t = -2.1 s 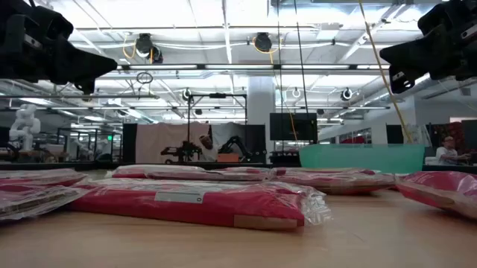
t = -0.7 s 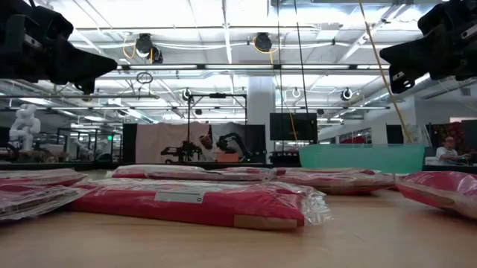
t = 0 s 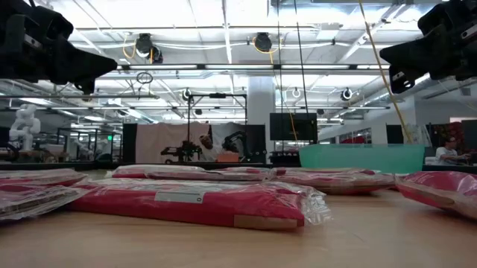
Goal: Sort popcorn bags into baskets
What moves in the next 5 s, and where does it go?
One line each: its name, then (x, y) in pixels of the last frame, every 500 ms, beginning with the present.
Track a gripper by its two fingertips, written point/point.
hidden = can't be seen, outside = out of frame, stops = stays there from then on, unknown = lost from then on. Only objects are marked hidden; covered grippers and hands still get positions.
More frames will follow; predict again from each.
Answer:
robot's left gripper: (117, 66)/(115, 64) (117, 66)/(115, 64) (117, 66)/(115, 64) (117, 66)/(115, 64) (117, 66)/(115, 64) (117, 65)/(115, 64) (117, 65)/(115, 63) (117, 65)/(115, 63) (118, 54)/(116, 51) (121, 44)/(119, 41) (129, 46)/(127, 43)
robot's right gripper: (383, 68)/(383, 68) (383, 68)/(383, 68) (383, 68)/(383, 68) (383, 68)/(383, 68) (381, 62)/(381, 62) (380, 24)/(380, 24) outside (334, 70)/(334, 70) (362, 145)/(361, 143) (374, 170)/(375, 171) (363, 176)/(371, 180)

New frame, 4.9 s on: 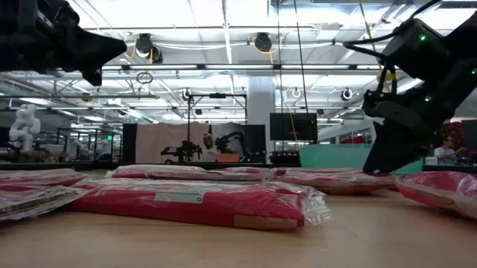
red popcorn bag: (326, 173) (318, 171) (310, 169) (299, 159) (283, 136) (283, 122) (274, 118) (266, 120) (259, 123) (255, 118) (253, 108)
robot's left gripper: (127, 47)/(125, 45) (136, 51)/(134, 48) (138, 53)/(136, 51) (138, 52)/(136, 50) (157, 18)/(156, 13) (202, 74)/(203, 63) (234, 99)/(236, 87) (254, 114)/(252, 99) (254, 104)/(254, 103) (246, 98)/(246, 97) (247, 89)/(248, 88)
robot's right gripper: (364, 173)/(372, 178) (358, 170)/(373, 181) (354, 173)/(364, 179) (319, 136)/(319, 136) (310, 102)/(310, 102) (305, 73)/(305, 73) (289, 63)/(289, 63) (287, 71)/(287, 71) (283, 79)/(283, 79) (284, 79)/(286, 83) (293, 71)/(297, 81)

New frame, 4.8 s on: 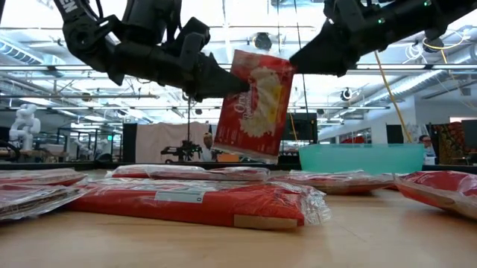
red popcorn bag: (253, 106) (251, 111) (259, 113) (263, 112) (266, 111) (270, 118) (276, 121) (286, 89) (291, 25) (301, 6) (309, 8)
robot's left gripper: (249, 88)/(249, 87) (246, 93)/(247, 93) (253, 97)/(254, 96) (258, 95)/(259, 94) (259, 93)/(260, 91) (248, 86)/(256, 81) (224, 98)/(231, 97) (211, 104)/(216, 99) (224, 65)/(228, 54) (217, 64)/(224, 55) (221, 61)/(227, 51)
robot's right gripper: (291, 64)/(293, 73) (294, 85)/(296, 92) (287, 85)/(289, 92) (278, 82)/(277, 89) (275, 91)/(275, 92) (280, 102)/(280, 102) (281, 104)/(281, 104) (296, 76)/(296, 76) (305, 13)/(305, 15) outside outside

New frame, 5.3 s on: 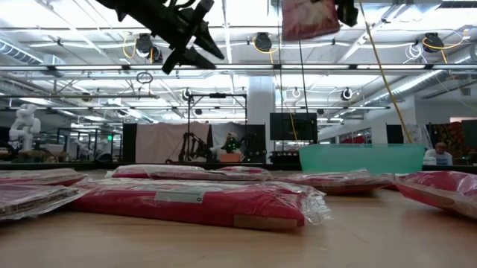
red popcorn bag: (310, 16) (333, 58) (350, 92) (369, 120) (373, 136) (368, 133) (361, 134) (366, 141) (371, 143) (375, 149) (378, 167)
robot's left gripper: (216, 69)/(223, 60) (211, 77)/(217, 69) (210, 79)/(216, 72) (212, 77)/(219, 68) (212, 77)/(219, 69) (210, 80)/(217, 72) stops
robot's right gripper: (312, 4)/(313, 6) (330, 48)/(331, 49) (343, 84)/(344, 84) (362, 110)/(363, 110) (367, 123)/(368, 123) (366, 122)/(367, 122) (353, 121)/(354, 121) (358, 129)/(359, 129) (364, 129)/(366, 129) (366, 133)/(373, 133) (368, 133)/(376, 132)

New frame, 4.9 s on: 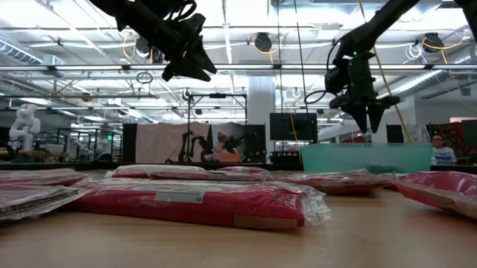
robot's left gripper: (210, 80)/(216, 73) (211, 85)/(216, 78) (213, 91)/(218, 86) (213, 92)/(218, 86) (213, 92)/(218, 86) (212, 92)/(217, 87) (210, 94)/(215, 89) (210, 94)/(215, 89) (210, 94)/(216, 89) (207, 98)/(212, 92) (206, 99)/(211, 93)
robot's right gripper: (369, 133)/(377, 132) (341, 137)/(345, 137) (355, 169)/(355, 169) (373, 172)/(373, 172) (371, 154)/(371, 154) (352, 165)/(352, 165) (359, 170)/(359, 170) (354, 163)/(354, 163) (319, 143)/(319, 143) (310, 150)/(310, 150) (301, 146)/(301, 146)

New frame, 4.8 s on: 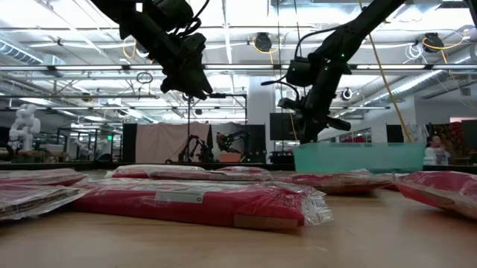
red popcorn bag: (240, 171) (240, 171) (240, 171) (240, 171) (240, 171) (241, 171) (249, 161) (251, 147) (243, 132) (241, 121) (235, 113)
robot's left gripper: (206, 99)/(211, 93) (200, 104)/(207, 98) (179, 144)/(191, 131) (184, 134)/(203, 123) (221, 157)/(241, 152) (213, 178)/(228, 180) (234, 171)/(234, 171) (234, 123)/(234, 123) (235, 88)/(235, 88) (236, 74)/(236, 74) (240, 65)/(240, 64)
robot's right gripper: (301, 147)/(301, 147) (311, 128)/(311, 128) (317, 86)/(317, 86) (324, 78)/(324, 78) (329, 76)/(329, 76) (322, 76)/(322, 76) (324, 76)/(324, 76) (312, 67)/(312, 67) (299, 58)/(299, 58) (269, 57)/(273, 68) (260, 70)/(262, 84)

